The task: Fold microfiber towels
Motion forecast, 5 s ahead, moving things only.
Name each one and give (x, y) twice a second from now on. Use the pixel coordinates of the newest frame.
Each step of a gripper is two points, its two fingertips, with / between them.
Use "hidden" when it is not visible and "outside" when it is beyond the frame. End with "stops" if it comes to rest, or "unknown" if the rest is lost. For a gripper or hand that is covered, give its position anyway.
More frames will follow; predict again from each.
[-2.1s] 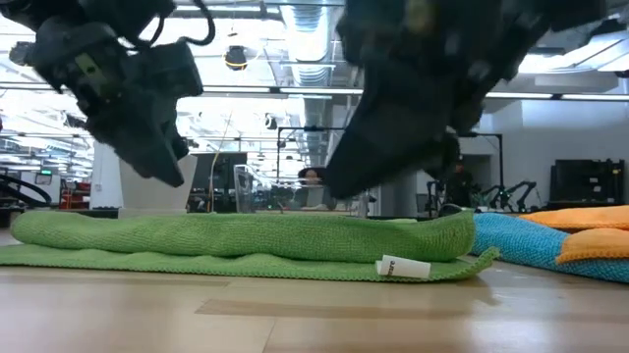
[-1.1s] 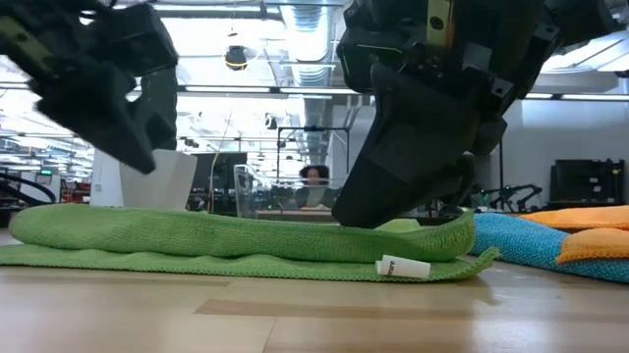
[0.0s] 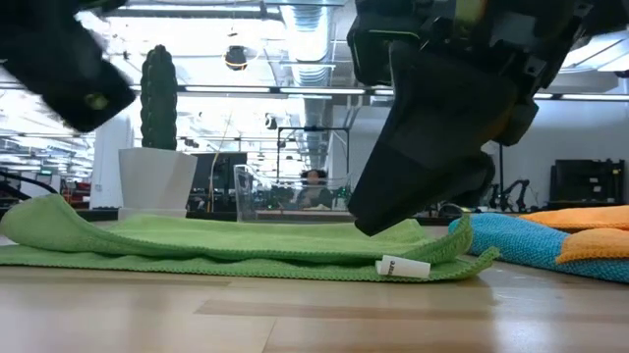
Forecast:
robot's left gripper: (109, 83)/(105, 79) (126, 198)/(124, 196) (8, 214)/(4, 212) (138, 126)/(137, 124) (33, 195)/(30, 193) outside (85, 143)/(82, 142) outside outside (41, 178)/(38, 177) outside
robot's right gripper: (366, 236)/(371, 248) (362, 230)/(370, 246) (362, 231)/(371, 247) (361, 205)/(372, 220) (434, 214)/(440, 233) (502, 264)/(504, 278) (411, 204)/(421, 220) (451, 240)/(455, 253) (487, 286)/(489, 293) (483, 284)/(485, 292) (477, 282)/(481, 290)

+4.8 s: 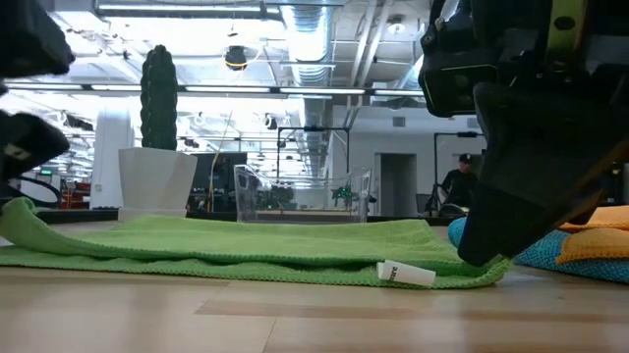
green microfiber towel: (245, 250) (242, 250) (239, 250) (235, 251) (229, 253) (229, 253) (229, 253) (231, 253) (230, 254) (223, 255) (208, 254)
robot's left gripper: outside (21, 147)/(17, 145) outside outside outside (102, 125)/(101, 121) (133, 169)/(133, 169) (128, 202)/(128, 202) (127, 223)/(127, 223) (116, 238)/(116, 238) (122, 236)/(122, 236)
robot's right gripper: (479, 283)/(482, 290) (471, 280)/(475, 287) (468, 278)/(472, 285) (479, 252)/(480, 263) (422, 198)/(427, 209) (335, 189)/(346, 195) (345, 223)/(355, 225) (352, 243)/(361, 243) (352, 244)/(362, 244) (346, 202)/(353, 206) (255, 193)/(264, 198)

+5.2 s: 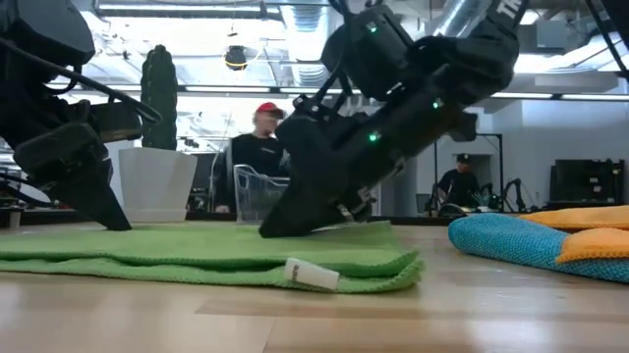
green microfiber towel: (201, 254) (205, 253) (205, 253) (205, 253) (205, 253) (215, 256) (218, 257) (218, 257) (222, 256) (228, 255) (220, 249)
robot's left gripper: (120, 238)/(120, 238) (109, 200)/(109, 200) (152, 222)/(152, 222) (146, 240)/(146, 240) (148, 239)/(148, 239) (147, 220)/(147, 220) (190, 147)/(190, 147) (231, 177)/(231, 177) (256, 219)/(256, 219) (249, 233)/(249, 233) (250, 233)/(250, 233)
robot's right gripper: (261, 242)/(271, 243) (258, 235)/(268, 237) (260, 172)/(268, 179) (360, 187)/(365, 191) (376, 226)/(380, 229) (387, 226)/(390, 229) (387, 195)/(389, 203) (386, 203)/(388, 208) (386, 244)/(387, 245) (387, 243)/(388, 243) (338, 185)/(339, 186)

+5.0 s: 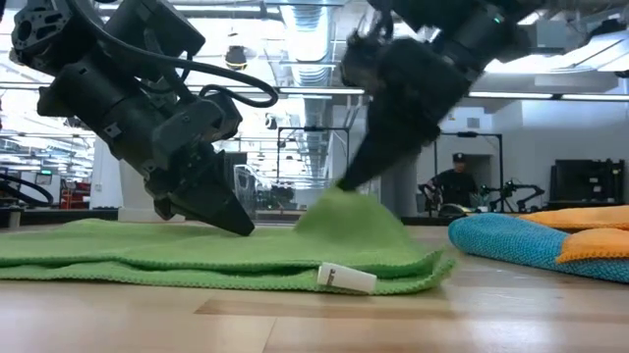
green microfiber towel: (220, 249) (210, 242) (202, 240) (197, 237) (191, 234) (186, 231) (179, 235) (175, 241) stops
robot's left gripper: (250, 233)/(250, 233) (251, 231)/(251, 231) (235, 192)/(235, 192) (205, 213)/(205, 213) (205, 231)/(205, 231) (155, 219)/(155, 219) (167, 242)/(167, 242) (175, 240)/(175, 240) (178, 238)/(178, 238) (180, 237)/(180, 237) (183, 232)/(183, 232)
robot's right gripper: (338, 185)/(339, 186) (309, 178)/(310, 179) (266, 183)/(268, 184) (257, 175)/(259, 176) (246, 160)/(248, 161) (247, 161)/(249, 162) (228, 165)/(230, 167) (227, 186)/(229, 188) (218, 173)/(221, 176) (213, 166)/(221, 178) (231, 161)/(244, 169)

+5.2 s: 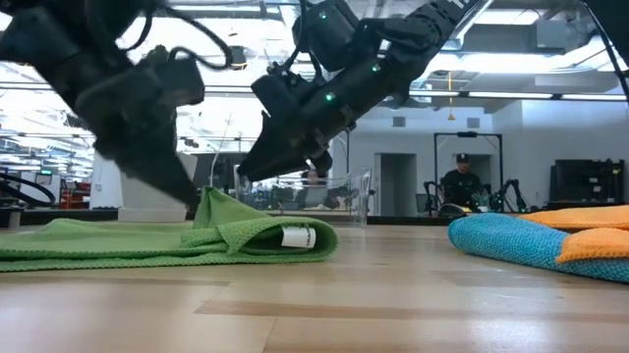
robot's left gripper: (200, 201)/(200, 201) (219, 134)/(219, 134) (230, 208)/(230, 208) (217, 218)/(217, 218) (212, 217)/(212, 217) (235, 178)/(235, 178) (220, 221)/(220, 221) (216, 236)/(216, 236) (237, 162)/(237, 162) (182, 171)/(182, 171) (86, 179)/(86, 179)
robot's right gripper: (238, 170)/(247, 175) (240, 220)/(246, 222) (238, 219)/(243, 221) (240, 190)/(246, 194) (259, 229)/(265, 231) (259, 224)/(264, 227) (241, 179)/(246, 185) (286, 232)/(288, 235) (267, 194)/(270, 200) (272, 141)/(284, 154) (182, 111)/(196, 131)

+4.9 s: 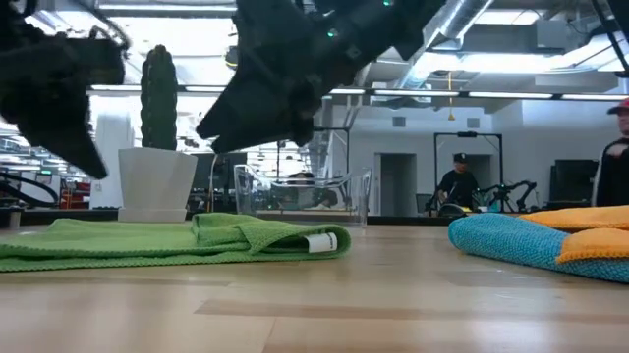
green microfiber towel: (177, 242) (171, 240) (165, 237) (165, 241) (172, 247) (188, 246) stops
robot's left gripper: (99, 178)/(99, 178) (68, 213)/(63, 211) (58, 237)/(54, 231) (35, 245)/(33, 239) outside (26, 46)/(26, 46) outside (65, 177)/outside (57, 243)/outside (28, 252)/outside outside
robot's right gripper: (197, 127)/(212, 144) (95, 97)/(123, 124) outside/(44, 149) (19, 204)/(74, 230) (135, 269)/(159, 275) (346, 214)/(344, 217) (334, 37)/(322, 72) (193, 211)/(204, 204) (221, 310)/(216, 271) (225, 319)/(233, 294) (242, 298)/(245, 291)

